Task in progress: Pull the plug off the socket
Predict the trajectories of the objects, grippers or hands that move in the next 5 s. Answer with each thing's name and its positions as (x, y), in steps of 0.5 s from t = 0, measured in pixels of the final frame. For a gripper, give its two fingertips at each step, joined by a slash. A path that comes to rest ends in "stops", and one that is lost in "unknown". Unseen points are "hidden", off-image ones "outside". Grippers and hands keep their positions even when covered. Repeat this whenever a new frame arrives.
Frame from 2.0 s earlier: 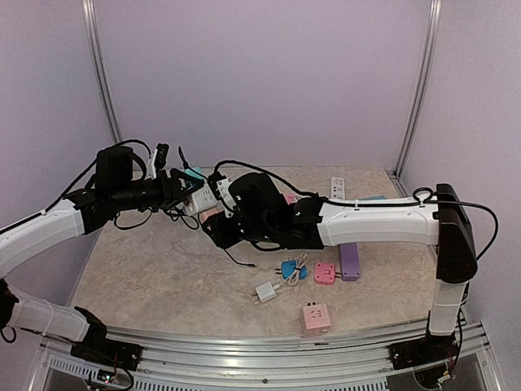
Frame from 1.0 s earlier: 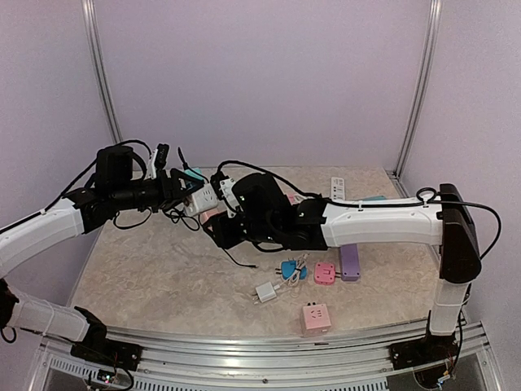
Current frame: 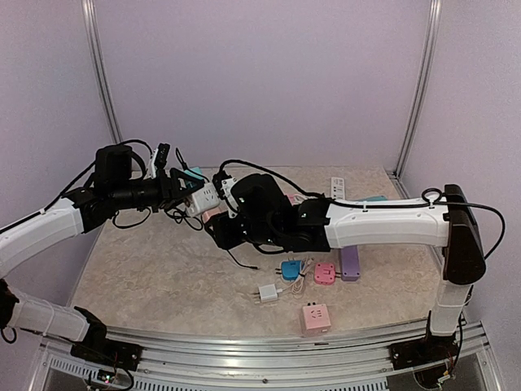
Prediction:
white cube socket: (202, 200) (202, 200) (201, 200) (201, 200) (202, 202) (202, 202) (202, 201) (186, 191) (184, 189) (181, 186) (180, 186)
small pale pink plug: (212, 217) (213, 217) (213, 217) (213, 217) (214, 218) (214, 218) (216, 218) (224, 231) (240, 238) (252, 257) (259, 269)
teal charger with black cable: (192, 178) (192, 178) (192, 178) (192, 178) (192, 180) (192, 180) (191, 180) (177, 171) (174, 169) (170, 166) (169, 165)
robot's left gripper: (191, 192)/(200, 183) (191, 194)/(200, 185) (191, 193)/(200, 185) (191, 192)/(200, 184) (191, 193)/(200, 184) (191, 194)/(200, 185) (191, 194)/(200, 185) (176, 185)/(187, 176) (172, 182)/(183, 173) stops
robot's right gripper: (208, 226)/(223, 221) (208, 227)/(222, 222) (207, 230)/(221, 222) (208, 229)/(223, 221) (210, 227)/(224, 222) (210, 229)/(225, 222) (210, 232)/(225, 223) (218, 239)/(233, 230) (239, 248)/(254, 241) (249, 266)/(263, 261) (254, 276)/(268, 270)

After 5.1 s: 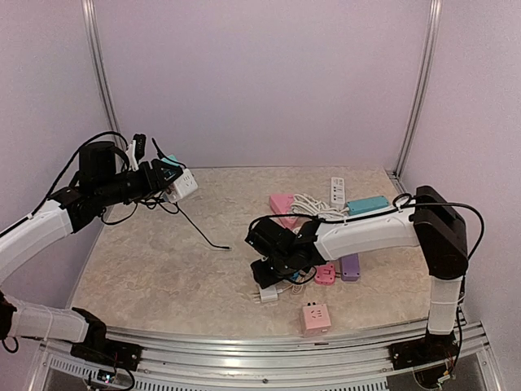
white cube socket: (180, 186) (180, 186) (190, 194) (202, 205) (204, 206) (206, 207) (216, 217) (228, 225) (227, 220) (222, 219) (222, 221)
teal charger with black cable: (169, 165) (169, 165) (181, 173) (196, 183) (199, 184) (200, 185) (210, 195) (221, 201) (218, 194) (212, 191) (212, 193)
light blue plug with coiled cable: hidden hidden hidden hidden hidden hidden hidden (212, 232) (206, 229) (197, 230) (197, 232)
robot's left gripper: (169, 179)/(181, 171) (169, 179)/(181, 171) (179, 187)/(190, 178) (195, 197)/(206, 190) (197, 199)/(208, 191) (199, 199)/(210, 192) (197, 197)/(213, 189) (191, 182)/(208, 176) (206, 173)/(208, 177) (209, 173)/(206, 179) (215, 184)/(210, 188)
robot's right gripper: (256, 278)/(269, 272) (251, 278)/(274, 268) (229, 219)/(257, 211) (205, 215)/(235, 206) (197, 211)/(226, 205) (197, 210)/(219, 206) (203, 215)/(223, 212) (227, 225)/(245, 220) (224, 229)/(233, 222) (227, 222)/(232, 214) (227, 224)/(231, 216)

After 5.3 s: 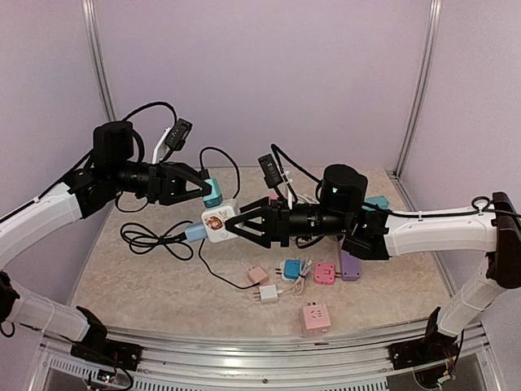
light blue plug with coiled cable: (196, 232) (196, 232) (199, 235) (201, 234) (202, 234) stops

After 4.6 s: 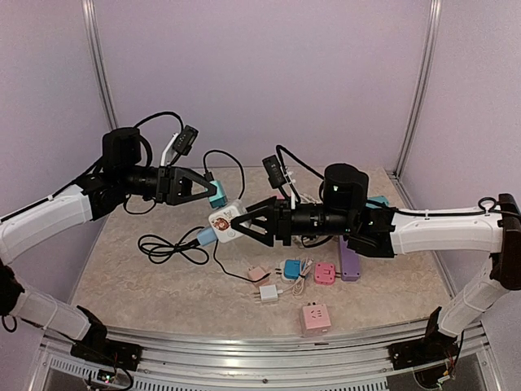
white cube socket: (229, 221) (227, 218) (225, 216) (225, 217) (228, 219) (231, 216) (233, 217) (234, 218) (237, 218) (259, 237) (280, 218)
teal charger with black cable: (217, 194) (215, 191) (212, 189) (211, 190) (214, 192) (213, 192) (212, 192) (211, 193) (211, 191) (203, 175) (201, 188)
light blue plug with coiled cable: (208, 235) (206, 233) (204, 232) (204, 234) (208, 235) (210, 235) (213, 235) (215, 238) (217, 237) (244, 255) (265, 234)
robot's left gripper: (218, 188)/(215, 189) (216, 186)/(213, 186) (212, 182)/(210, 184) (211, 184)/(209, 185) (214, 187)/(211, 187) (210, 185)/(208, 186) (209, 185)/(207, 186) (209, 188)/(207, 188) (208, 187)/(207, 188) (199, 172)/(200, 172) (193, 173)/(199, 171)
robot's right gripper: (233, 224)/(239, 216) (231, 219)/(239, 212) (231, 215)/(238, 210) (231, 216)/(238, 210) (232, 219)/(241, 212) (235, 213)/(244, 209) (237, 213)/(245, 208) (237, 219)/(244, 211) (241, 214)/(249, 210) (258, 241)/(268, 235) (276, 213)/(289, 208)

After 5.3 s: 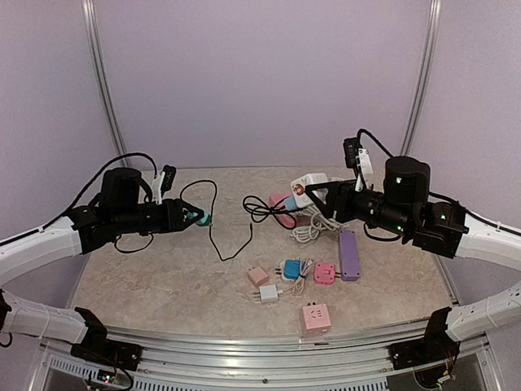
white cube socket: (310, 190) (310, 185) (305, 184) (295, 187) (276, 206) (257, 214) (249, 219) (248, 219) (250, 210) (252, 199) (253, 192)
teal charger with black cable: (199, 218) (224, 249) (237, 274) (240, 294) (243, 305) stops
light blue plug with coiled cable: (293, 203) (291, 196) (285, 196) (274, 200) (256, 221) (237, 233) (229, 240) (229, 240) (231, 234) (235, 226) (237, 221)
robot's left gripper: (193, 215)/(202, 213) (216, 252)/(227, 251) (230, 262)/(246, 262) (221, 249)/(246, 250) (186, 182)/(201, 188) (226, 212)/(228, 226) (236, 232)/(232, 242) (237, 237)/(235, 244) (244, 223)/(241, 229) (246, 213)/(243, 220) (246, 214)/(243, 221)
robot's right gripper: (307, 189)/(324, 187) (309, 180)/(325, 179) (305, 182)/(321, 181) (299, 185)/(314, 183) (277, 206)/(287, 200) (260, 212)/(264, 204) (253, 220)/(255, 211) (252, 220)/(254, 211) (251, 200)/(258, 187) (245, 195)/(251, 186) (245, 195)/(252, 187)

